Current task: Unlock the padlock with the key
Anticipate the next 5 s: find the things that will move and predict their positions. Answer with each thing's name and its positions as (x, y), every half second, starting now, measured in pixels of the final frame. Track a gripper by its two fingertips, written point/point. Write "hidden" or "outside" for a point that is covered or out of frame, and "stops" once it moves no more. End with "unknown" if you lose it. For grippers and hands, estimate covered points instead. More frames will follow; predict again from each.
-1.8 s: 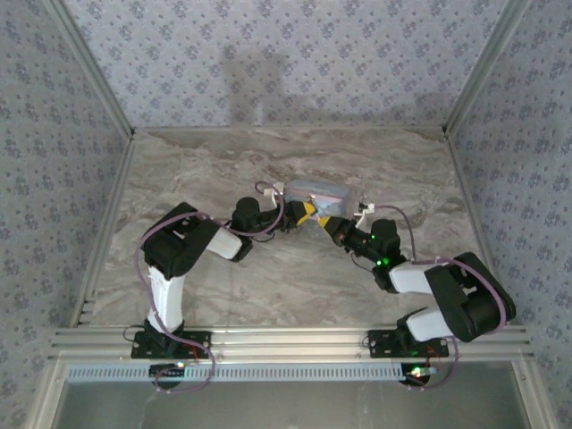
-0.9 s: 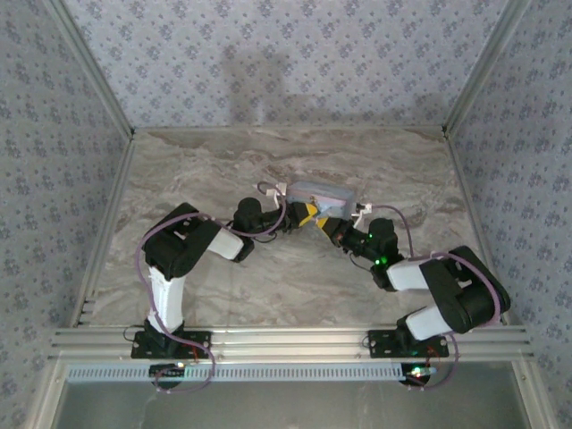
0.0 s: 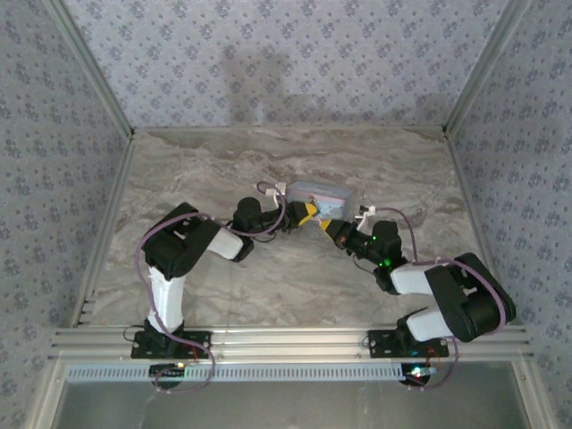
robot's right gripper: (322, 224)/(322, 224) (321, 222)/(322, 223) (320, 220)/(320, 221) (321, 220)/(321, 220) (321, 217)/(321, 217) (321, 218)/(322, 218) (323, 214)/(323, 214) (319, 214)/(319, 215) (317, 211)/(317, 212) (322, 212)/(323, 213) (319, 215)/(319, 216)

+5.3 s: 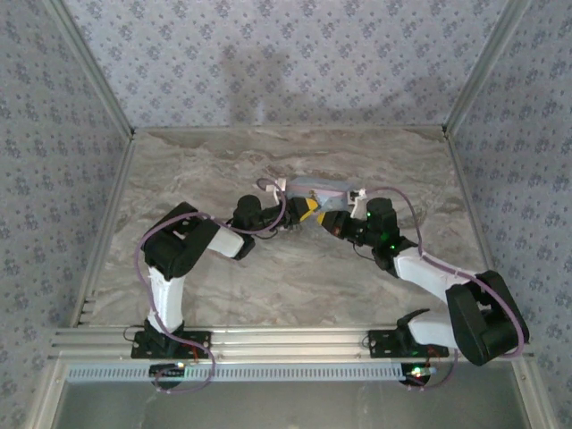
small padlock: (315, 206) (316, 206) (315, 206) (314, 205) (314, 204) (314, 203) (312, 202) (310, 205) (311, 215) (311, 224) (310, 224)
small silver key: (316, 215) (321, 214) (319, 213) (319, 212) (318, 211) (317, 210) (316, 209) (314, 212) (315, 221) (316, 231) hidden
robot's left gripper: (316, 206)/(316, 205) (317, 206)/(317, 205) (316, 205)/(316, 204) (315, 204)/(315, 203) (314, 204)/(314, 203) (315, 204)/(315, 203) (314, 203)/(314, 202) (310, 208)/(311, 207) (312, 226)/(313, 225) stops
robot's right gripper: (319, 218)/(319, 218) (326, 214)/(326, 214) (324, 213)/(325, 214) (325, 210)/(325, 210) (324, 209)/(324, 209) (320, 211)/(320, 211) (318, 207)/(318, 207) (316, 212)/(316, 213) (323, 234)/(329, 237) (317, 237)/(327, 236) (310, 235)/(322, 231)

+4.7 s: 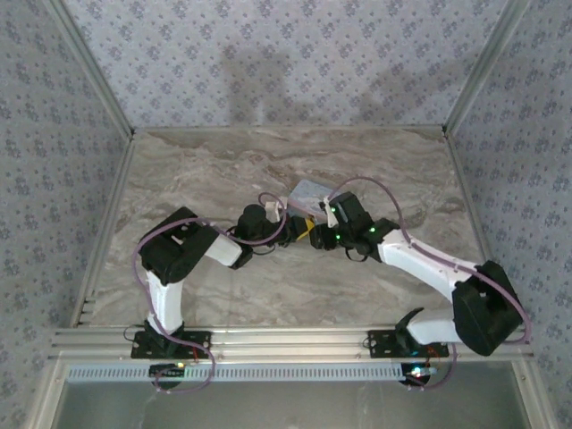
blue cartoon tin box: (318, 206) (318, 206) (317, 206) (315, 208) (313, 210) (312, 212) (310, 213) (308, 213) stops
small padlock: (311, 224) (309, 223) (308, 223) (305, 225) (300, 226) (297, 227) (295, 227) (292, 226) stops
robot's left gripper: (312, 227)/(313, 226) (311, 225)/(311, 224) (311, 224)/(312, 223) (308, 227)/(310, 225) (296, 241)/(301, 235) (276, 226)/(281, 219) (259, 206)/(270, 199) (269, 198)/(281, 192) (276, 197)/(283, 194) stops
robot's right gripper: (313, 237)/(324, 235) (310, 233)/(321, 228) (311, 234)/(317, 231) (310, 237)/(312, 236) (308, 251)/(309, 251) (308, 253)/(308, 253) (302, 246)/(303, 246) (300, 245)/(300, 245) (294, 239)/(294, 239) (291, 245)/(291, 245) (289, 245)/(289, 245)

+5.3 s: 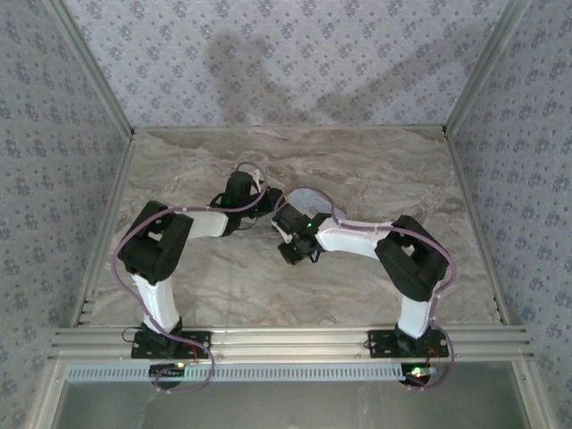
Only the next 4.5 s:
blue cartoon tin box: (308, 220) (310, 225) (315, 233) stops
small padlock: (291, 231) (292, 237) (297, 245) stops
robot's left gripper: (283, 199)/(285, 198) (283, 203)/(285, 201) (283, 214)/(285, 212) (258, 212)/(264, 208) (241, 215)/(252, 208) (230, 225)/(244, 218) (218, 231)/(242, 220) (176, 205)/(206, 195) (155, 218)/(186, 212) (157, 211)/(188, 205)
robot's right gripper: (288, 255)/(294, 251) (287, 253)/(288, 253) (277, 245)/(277, 245) (278, 251)/(278, 251) (323, 236)/(323, 236) (371, 241)/(371, 241) (371, 237)/(381, 242) (384, 198)/(416, 210) (391, 209)/(423, 215) (388, 205)/(420, 209)

